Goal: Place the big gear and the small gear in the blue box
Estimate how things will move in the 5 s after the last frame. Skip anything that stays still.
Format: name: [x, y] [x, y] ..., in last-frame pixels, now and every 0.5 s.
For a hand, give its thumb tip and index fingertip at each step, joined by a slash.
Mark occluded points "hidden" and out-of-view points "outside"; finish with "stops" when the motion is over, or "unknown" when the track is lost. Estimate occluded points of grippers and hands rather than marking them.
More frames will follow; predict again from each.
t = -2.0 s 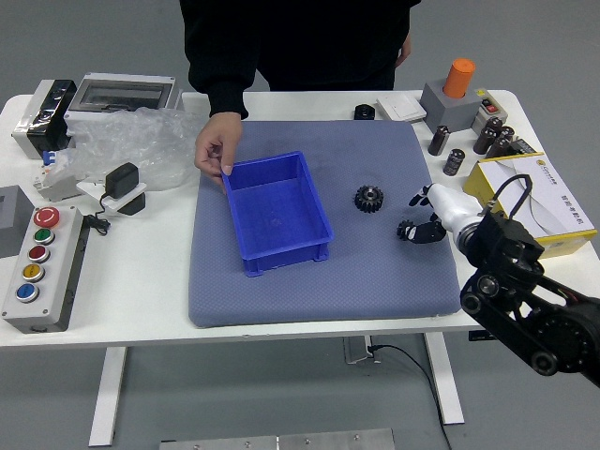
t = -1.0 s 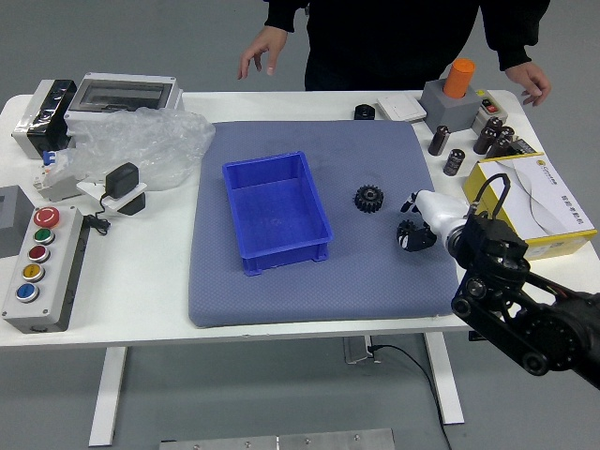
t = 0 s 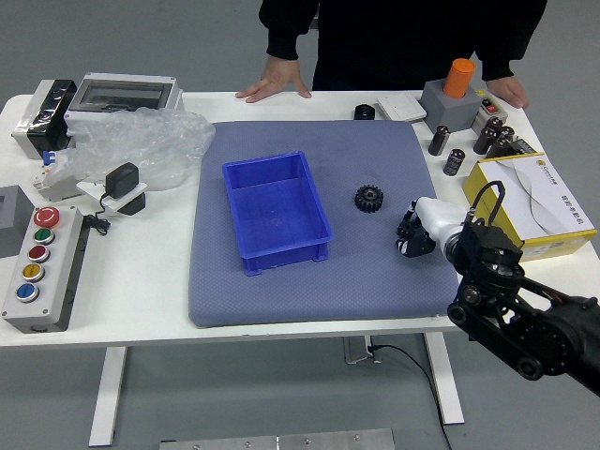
small black gear: [406, 230] [406, 231] [405, 233] [399, 229] [394, 226] [388, 223] stops
white and black robot hand: [398, 242]/[404, 221] [407, 241]/[407, 221] [409, 242]/[407, 223] [399, 239]/[399, 220] [389, 235]/[392, 217] [379, 232]/[384, 214] [376, 227]/[383, 208] [376, 223]/[384, 202] [377, 227]/[387, 202] [378, 230]/[389, 207] [378, 229]/[388, 209]
human hand on the left: [309, 97]/[247, 101] [309, 97]/[247, 101] [305, 96]/[247, 102] [285, 118]/[243, 131] [265, 140]/[239, 160] [246, 162]/[234, 189] [251, 130]/[232, 150] [268, 95]/[235, 107] [303, 101]/[254, 114] [306, 102]/[253, 114] [291, 95]/[256, 107]
human hand on the right: [491, 91]/[518, 106] [491, 91]/[518, 106] [491, 91]/[518, 106] [470, 84]/[494, 97] [449, 77]/[470, 88] [428, 71]/[446, 80] [457, 74]/[472, 82] [494, 80]/[505, 88] [508, 89]/[521, 97] [513, 90]/[523, 99] [517, 91]/[524, 101]

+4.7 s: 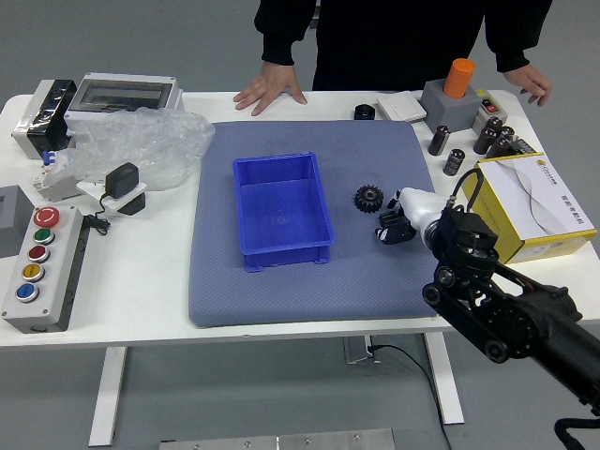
small black gear: [388, 220] [388, 220] [391, 221] [394, 218] [395, 205] [371, 171] [318, 176] [287, 191] [289, 207] stops
white and black robot hand: [377, 231]/[388, 207] [379, 228]/[388, 211] [384, 230]/[388, 213] [389, 225]/[391, 210] [388, 212]/[391, 197] [367, 180]/[368, 162] [314, 186]/[315, 167] [279, 197]/[280, 164] [293, 196]/[301, 145] [340, 188]/[352, 141] [367, 198]/[378, 157]
human hand on the left: [306, 102]/[253, 114] [281, 90]/[258, 101] [274, 88]/[262, 90] [304, 110]/[260, 119] stops
human hand on the right: [521, 92]/[531, 102] [514, 91]/[520, 100] [513, 92]/[523, 104] [495, 94]/[520, 108] stops

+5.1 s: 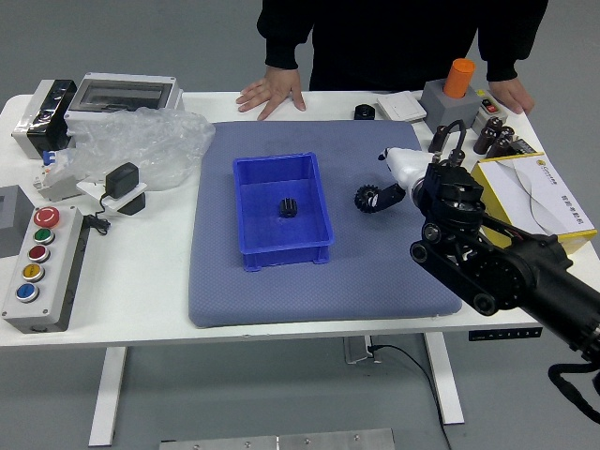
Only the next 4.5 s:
big black gear: [368, 199] [368, 199] [368, 199] [368, 199] [369, 197] [374, 189] [382, 167] [349, 143] [303, 153] [288, 178]
white and black robot hand: [368, 199]/[380, 158] [367, 204]/[379, 166] [363, 209]/[371, 175] [362, 209]/[370, 181] [363, 209]/[371, 184] [367, 200]/[375, 175] [375, 180]/[384, 153] [345, 160]/[351, 128] [302, 172]/[302, 136] [287, 196]/[287, 160]

